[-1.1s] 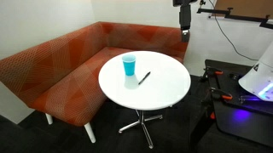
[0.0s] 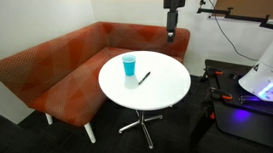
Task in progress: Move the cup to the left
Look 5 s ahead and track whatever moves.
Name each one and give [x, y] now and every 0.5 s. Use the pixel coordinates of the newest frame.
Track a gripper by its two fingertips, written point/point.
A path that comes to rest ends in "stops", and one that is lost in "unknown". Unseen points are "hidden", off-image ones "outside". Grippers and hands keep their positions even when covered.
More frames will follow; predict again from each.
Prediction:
gripper: [171, 37]/[170, 42] [158, 36]/[156, 42] [146, 37]/[144, 43] [136, 44]/[135, 50] [131, 49]/[130, 56] [130, 48]/[129, 55] [129, 47]/[127, 55] [130, 51]/[128, 59] [127, 56]/[126, 63] [124, 60]/[124, 67] [131, 68]/[131, 70]

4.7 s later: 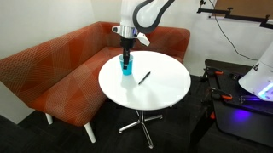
blue plastic cup: [126, 64] [129, 65] [131, 64] [130, 61] [125, 63] [125, 70] [130, 72] [127, 74] [126, 77] [127, 79] [128, 80]
gripper: [125, 64]/[125, 69] [132, 67]/[132, 68] [133, 65]/[133, 66] [133, 62]/[133, 63] [130, 63]/[131, 63] [131, 69]/[132, 70] [136, 71]/[136, 71] [133, 73]/[133, 73] [130, 76]/[132, 77] [126, 70]/[133, 77] [125, 54]/[132, 64]

